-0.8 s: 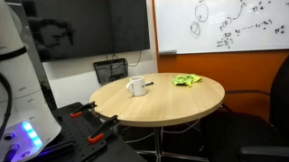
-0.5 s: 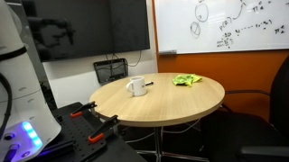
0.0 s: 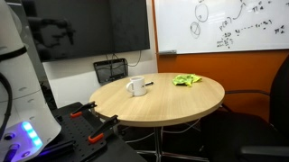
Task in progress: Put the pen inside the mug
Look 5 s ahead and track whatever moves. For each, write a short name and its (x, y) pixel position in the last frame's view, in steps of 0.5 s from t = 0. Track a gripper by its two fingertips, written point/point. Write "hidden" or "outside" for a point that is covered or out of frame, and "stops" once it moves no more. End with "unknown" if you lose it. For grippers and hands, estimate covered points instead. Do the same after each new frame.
gripper: outside (139, 21)/(127, 23) (141, 46)/(133, 46) (141, 52)/(133, 52) (139, 54)/(131, 54) (141, 64)/(134, 64) (148, 74)/(142, 72) (150, 80)/(144, 78) (149, 84)/(144, 82) (149, 84)/(146, 83) (149, 83)/(147, 83)

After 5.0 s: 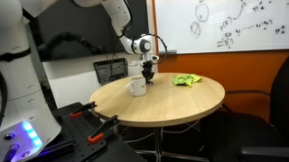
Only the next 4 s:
white marker pen with black cap: (144, 85) (147, 78) (151, 69) (153, 66) (146, 59) (141, 60) (140, 67) (140, 73) (140, 78)
gripper: (149, 83)/(147, 83) (151, 77)/(150, 77) (153, 66)/(153, 67) (155, 62)/(155, 63) (147, 55)/(149, 55) (140, 55)/(142, 56) (144, 60)/(147, 60) (141, 63)/(143, 63) (139, 71)/(143, 72)

